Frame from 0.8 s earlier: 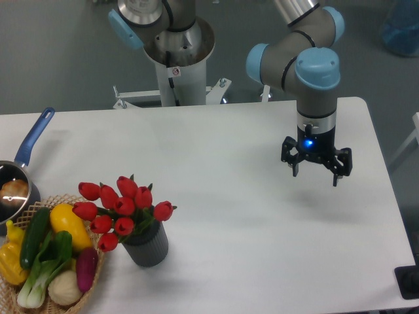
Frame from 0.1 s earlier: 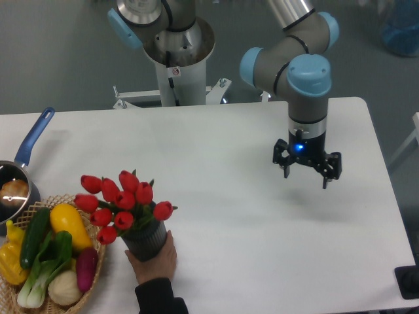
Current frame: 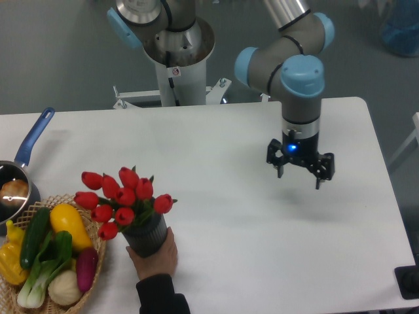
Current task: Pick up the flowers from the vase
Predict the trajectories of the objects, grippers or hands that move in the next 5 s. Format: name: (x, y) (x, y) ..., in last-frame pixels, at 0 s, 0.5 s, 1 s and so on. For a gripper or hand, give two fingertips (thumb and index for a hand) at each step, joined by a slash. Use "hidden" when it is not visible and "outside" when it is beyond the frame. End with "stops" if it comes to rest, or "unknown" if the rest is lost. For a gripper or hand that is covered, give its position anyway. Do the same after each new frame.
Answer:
red tulip bouquet: (125, 204) (142, 174) (141, 174) (141, 174) (131, 176) (130, 187) (138, 177) (146, 156) (161, 135) (190, 119) (239, 129)
dark gray ribbed vase: (145, 230) (157, 205) stops
human hand: (127, 247)/(170, 228) (139, 233)/(185, 218) outside outside outside outside outside outside outside outside outside
gripper: (318, 186)/(283, 176) (285, 178)/(250, 169) (256, 174)/(222, 165) (210, 188)/(176, 171) (183, 195)/(150, 173) (155, 194)/(148, 189) (151, 188)/(151, 188) (148, 169)/(148, 169) (176, 144)/(176, 144) (189, 131)/(189, 131) (252, 129)/(252, 129)

